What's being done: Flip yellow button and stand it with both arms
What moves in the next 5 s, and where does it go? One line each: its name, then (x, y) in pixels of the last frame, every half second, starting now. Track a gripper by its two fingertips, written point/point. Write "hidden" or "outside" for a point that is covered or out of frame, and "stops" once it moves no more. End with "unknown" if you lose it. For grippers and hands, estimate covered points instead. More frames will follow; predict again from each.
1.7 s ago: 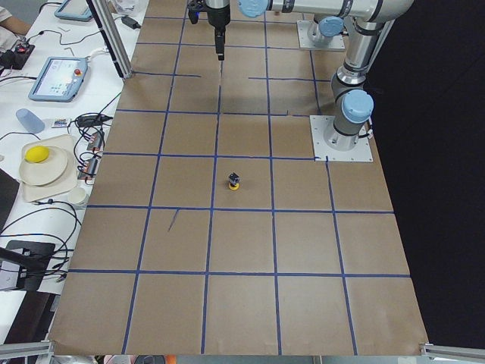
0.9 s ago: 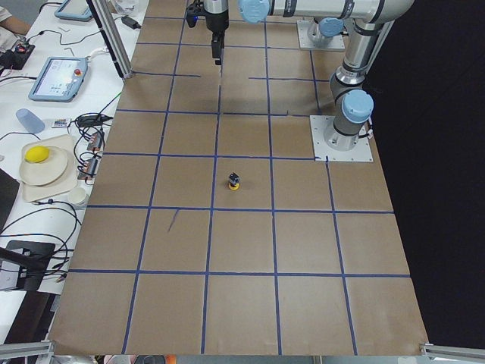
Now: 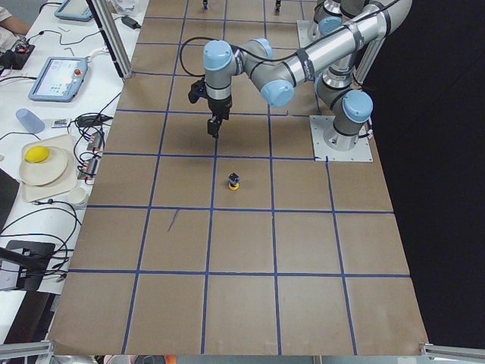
robot's left gripper: (217, 136)/(226, 119) (225, 167)/(236, 150) (230, 181)/(242, 165) (229, 184)/(241, 171) (231, 180)/(237, 175) (226, 169)/(232, 165) (231, 126)/(235, 120) (239, 77)/(242, 70) (244, 35)/(245, 26) (246, 2)/outside outside

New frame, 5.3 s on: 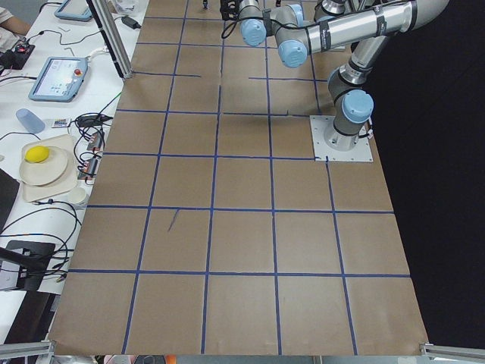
robot's left gripper: outside outside outside outside outside outside outside (242, 0)/outside (234, 27)/(231, 1) (225, 63)/(222, 40) (216, 78)/(216, 60)

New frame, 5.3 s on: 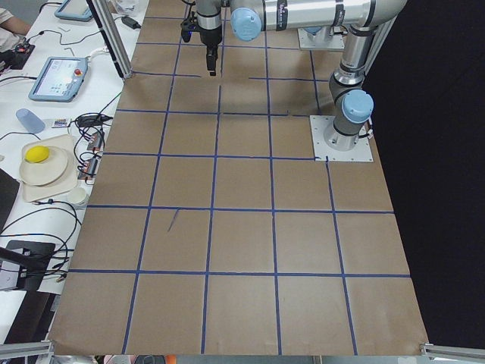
robot's left gripper: (214, 75)/(215, 59) (218, 68)/(220, 52) (220, 66)/(222, 51) (222, 64)/(224, 49) (222, 65)/(223, 50) (222, 67)/(223, 51) (223, 67)/(224, 51) (224, 66)/(225, 51) stops
robot's right gripper: outside outside outside (233, 0)/outside (234, 3)/outside (235, 4)/outside (237, 4)/outside outside outside outside outside

